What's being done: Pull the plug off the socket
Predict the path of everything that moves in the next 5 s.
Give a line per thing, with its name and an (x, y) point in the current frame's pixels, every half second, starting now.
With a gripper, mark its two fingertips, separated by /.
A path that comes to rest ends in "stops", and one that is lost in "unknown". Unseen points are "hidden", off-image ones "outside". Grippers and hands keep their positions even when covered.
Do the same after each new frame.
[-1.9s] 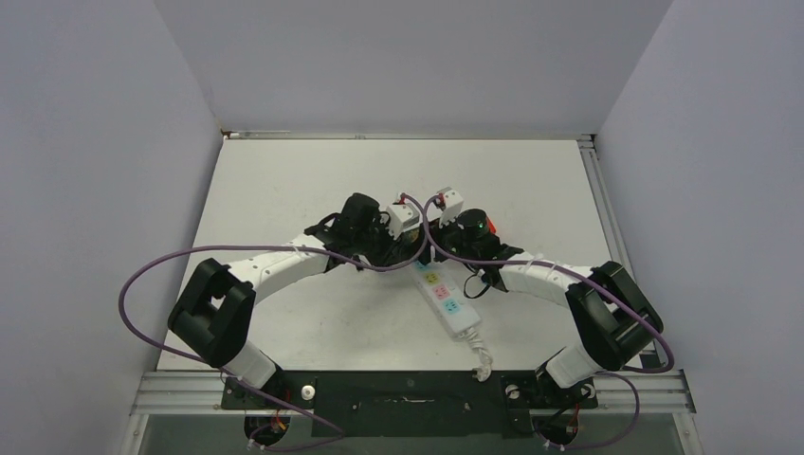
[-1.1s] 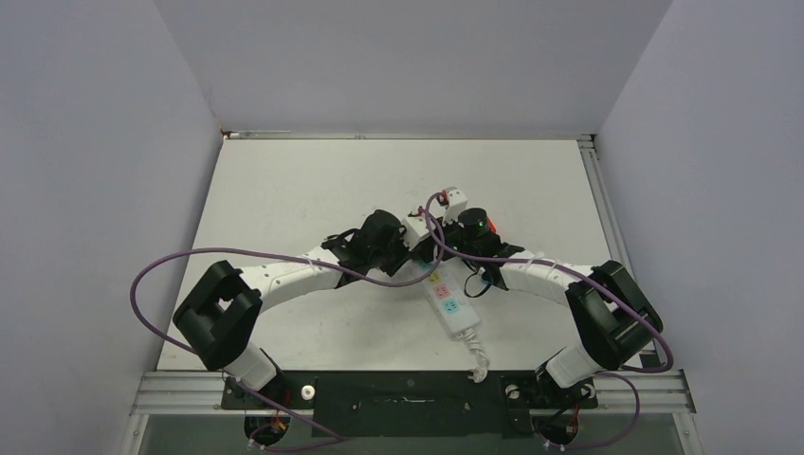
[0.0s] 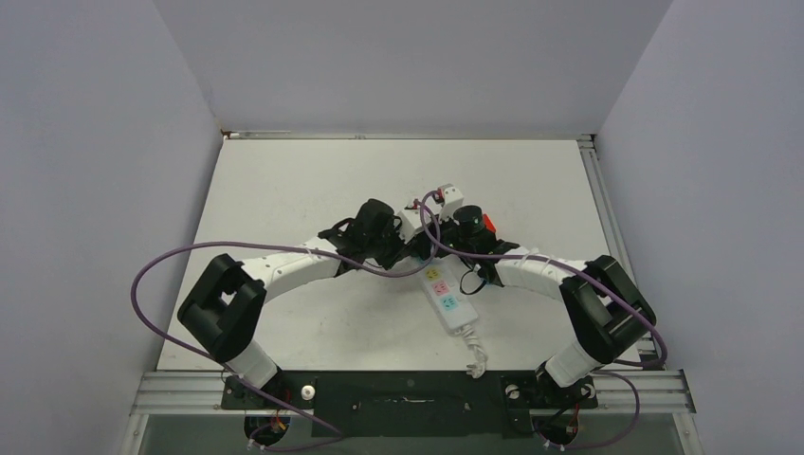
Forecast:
black plug with thin cable: (407, 248) (403, 245) (398, 241) (403, 244) (400, 241) (397, 239) (401, 240) (398, 239) (374, 237) (358, 236) (355, 236)
robot's left gripper: (399, 250)/(403, 257) (396, 247)/(401, 253) (394, 246)/(398, 252) (396, 248)/(401, 255) (392, 246)/(397, 252) (391, 245)/(396, 250) (394, 247)/(399, 253) (390, 245)/(395, 250) (363, 237)/(369, 242) (355, 234)/(361, 239) (345, 234)/(358, 242)

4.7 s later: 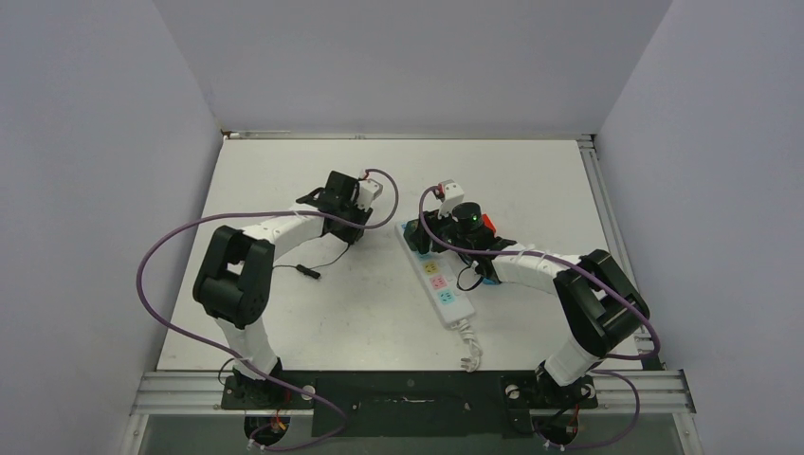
dark green cube adapter: (418, 235) (420, 235) (423, 236) (423, 236) (423, 236) (424, 234) (426, 230) (429, 227) stops
robot's left gripper: (351, 234)/(357, 238) (340, 232)/(362, 245) (333, 202)/(365, 218) (318, 202)/(354, 207) (330, 202)/(363, 206) (345, 209)/(375, 210) (373, 234)/(398, 231) (401, 267)/(419, 259) (420, 268)/(433, 261) stops
robot's right gripper: (413, 237)/(431, 230) (413, 237)/(431, 230) (412, 253)/(440, 242) (406, 251)/(437, 236) (405, 244)/(434, 230) (412, 240)/(432, 232) (416, 234)/(435, 229) stops

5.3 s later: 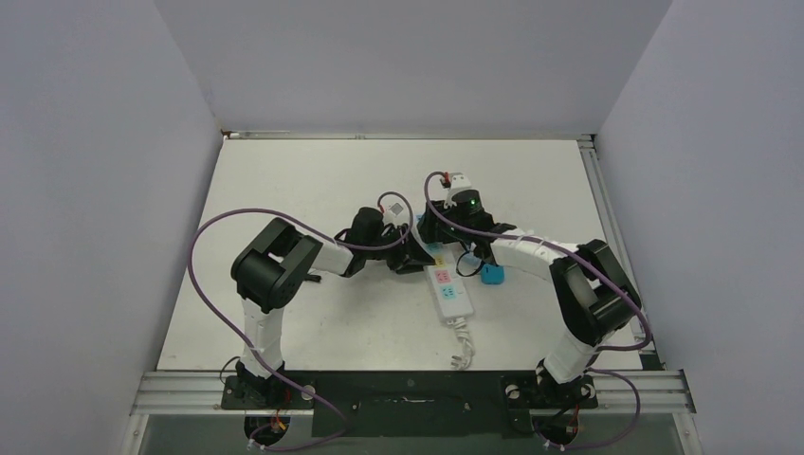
dark green cube adapter: (435, 225) (437, 226) (435, 231) (439, 227) (440, 226) (442, 225) (444, 225) (441, 226) (443, 225) (459, 214) (477, 218)
robot's right gripper: (422, 230)/(442, 227) (424, 231)/(444, 228) (423, 235)/(444, 230) (429, 230)/(448, 229) (429, 231)/(450, 228) (432, 230)/(452, 228) (434, 229)/(455, 229) (432, 230)/(453, 228) (433, 228)/(454, 227) (446, 218)/(468, 217) (460, 215)/(483, 214)

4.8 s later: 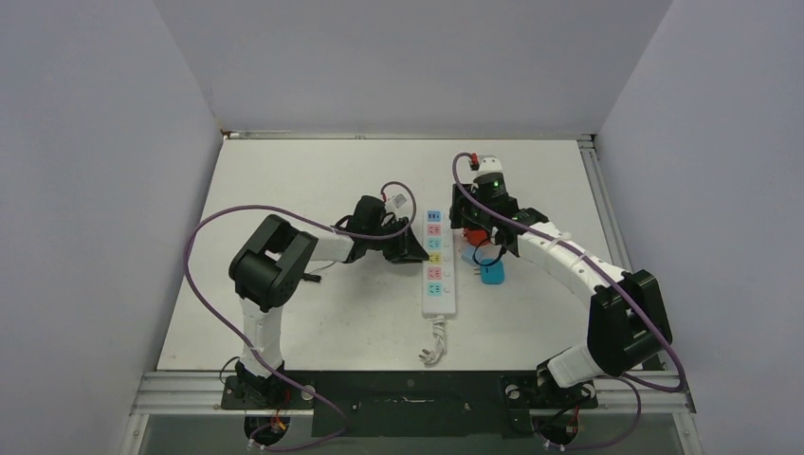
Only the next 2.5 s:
dark green cube adapter: (464, 212) (503, 229) (517, 238) (514, 235) (515, 228) (516, 225)
robot's left gripper: (421, 259)/(427, 257) (396, 238)/(423, 238) (301, 169)/(336, 167) (268, 189)/(302, 181) (249, 201)/(286, 189) (235, 205)/(279, 196)
robot's right gripper: (453, 215)/(476, 214) (510, 220)/(533, 225) (502, 241)/(522, 247) (496, 233)/(528, 244) (506, 227)/(538, 238) (507, 193)/(546, 199)

